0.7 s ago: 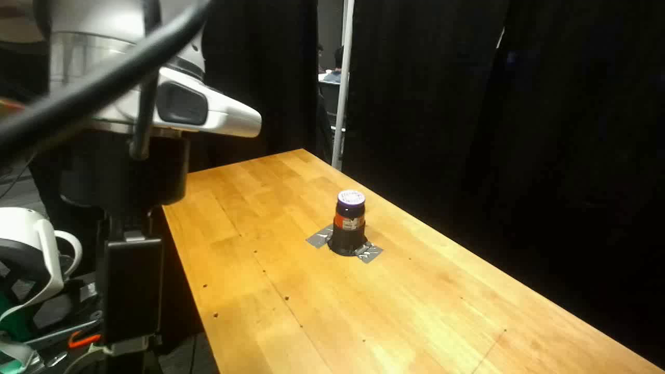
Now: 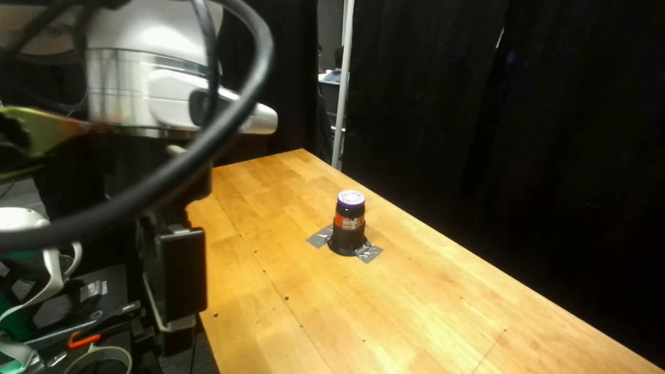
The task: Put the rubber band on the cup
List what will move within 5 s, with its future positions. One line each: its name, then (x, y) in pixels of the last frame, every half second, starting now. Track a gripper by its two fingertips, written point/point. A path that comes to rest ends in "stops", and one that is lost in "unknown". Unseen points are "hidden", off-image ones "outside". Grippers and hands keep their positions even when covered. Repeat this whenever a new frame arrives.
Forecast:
thin rubber band: (166, 310) (259, 263) (351, 216) (355, 205) (359, 193) (355, 200) (346, 204) (339, 206) (336, 211) (344, 212) (350, 206)
gripper: (178, 350)/(158, 297) (305, 268)/(274, 238) (365, 234)/(336, 210) (385, 214)/(360, 193) (371, 210)/(349, 189) (367, 216)/(344, 197) (361, 219)/(334, 204) (345, 221)/(316, 208) (336, 223)/(311, 213) (332, 223)/(323, 220) (359, 201)/(354, 198)

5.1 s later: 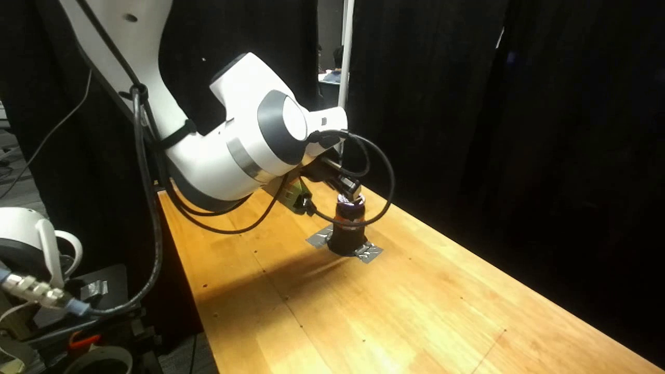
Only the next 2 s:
gripper: (357, 201)/(352, 199) (329, 223)/(326, 220) (317, 206)/(315, 204) (308, 210)/(304, 206) (354, 189)/(335, 187)

